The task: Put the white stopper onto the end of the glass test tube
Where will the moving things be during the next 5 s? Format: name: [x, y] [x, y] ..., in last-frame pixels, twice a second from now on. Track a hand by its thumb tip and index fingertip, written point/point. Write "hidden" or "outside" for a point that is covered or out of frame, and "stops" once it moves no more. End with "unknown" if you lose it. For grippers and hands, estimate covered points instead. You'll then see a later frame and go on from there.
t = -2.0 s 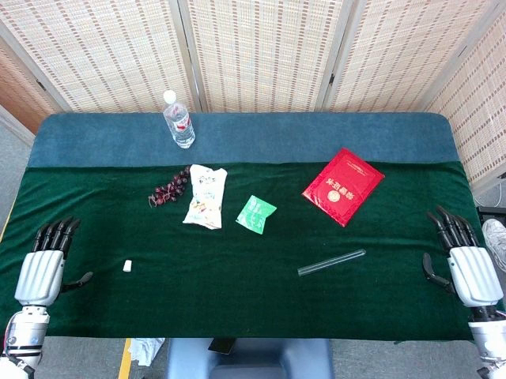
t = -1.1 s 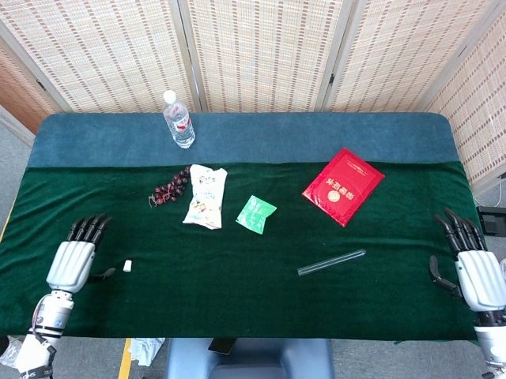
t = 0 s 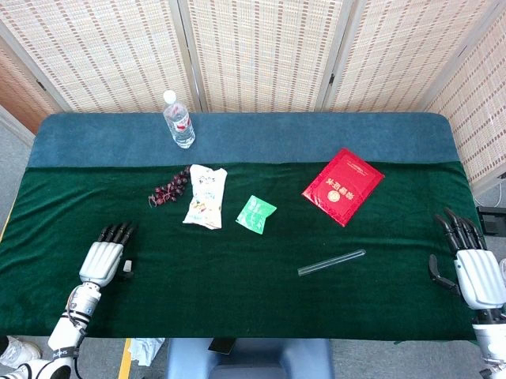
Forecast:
white stopper: [127, 266] [126, 265] [124, 261] [122, 259] [122, 258] [122, 258] [122, 258] [122, 257] [121, 253] [127, 249] [125, 251]
left robot hand: [133, 273]/[134, 227] [131, 268]/[130, 222] [125, 261]/[123, 215] [120, 256]/[118, 209] [123, 261]/[122, 223] [126, 268]/[128, 252] [123, 264]/[126, 253] [123, 262]/[126, 253] [122, 258]/[124, 249] stops
right robot hand: [432, 255]/[435, 215] [432, 254]/[434, 214] [432, 255]/[435, 215] [432, 254]/[434, 214] [432, 254]/[434, 214] [430, 253]/[433, 213] [430, 253]/[432, 213] [429, 253]/[431, 213] [421, 252]/[422, 213] [383, 247]/[381, 232] [343, 258]/[339, 242]

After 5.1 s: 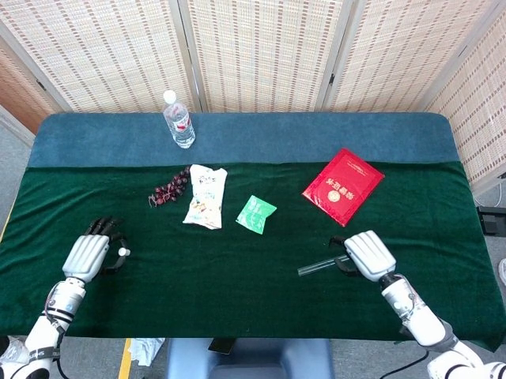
white stopper: [124, 252] [124, 254] [123, 255] [121, 255] [121, 254] [129, 244] [162, 228] [195, 225] [208, 229] stops
glass test tube: [331, 262] [331, 262] [331, 262] [331, 261] [330, 258] [321, 251] [295, 239] [272, 234] [259, 237] [253, 237] [250, 235]
left robot hand: [124, 257]/[126, 247] [124, 259]/[126, 249] [123, 260]/[125, 250] [121, 260]/[123, 251] [121, 258]/[122, 249] [128, 249]/[130, 239] [159, 233]/[162, 223] [192, 230]/[195, 220] [204, 233]/[208, 223] stops
right robot hand: [336, 261]/[330, 244] [330, 273]/[326, 254] [330, 270]/[327, 255] [330, 266]/[328, 254] [329, 262]/[327, 252] [320, 255]/[318, 245] [293, 242]/[291, 232] [268, 237]/[265, 227] [255, 240]/[254, 231] [249, 241]/[248, 231] [246, 239]/[245, 230]

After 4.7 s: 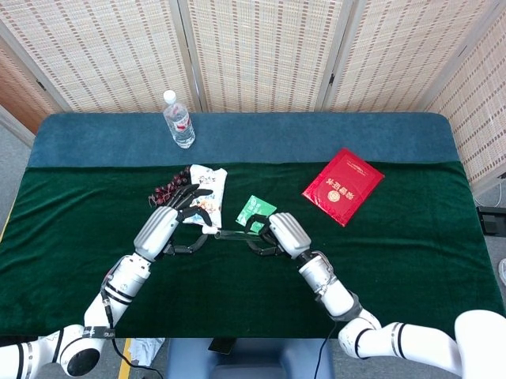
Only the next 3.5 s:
white stopper: [210, 230] [211, 231] [208, 230] [205, 232] [215, 241] [235, 251] [243, 254] [245, 261]
glass test tube: [251, 236] [249, 235] [246, 234] [243, 234] [253, 239] [270, 245] [277, 248] [276, 249]
left robot hand: [206, 235]/[210, 225] [207, 235]/[212, 226] [208, 235]/[211, 227] [208, 235]/[211, 227] [199, 238]/[203, 212] [187, 241]/[189, 194] [180, 241]/[181, 194] [172, 240]/[173, 194]
right robot hand: [247, 240]/[246, 231] [246, 238]/[245, 230] [242, 238]/[241, 229] [240, 238]/[239, 229] [251, 242]/[250, 233] [268, 248]/[268, 239] [276, 249]/[275, 237] [284, 244]/[279, 220]

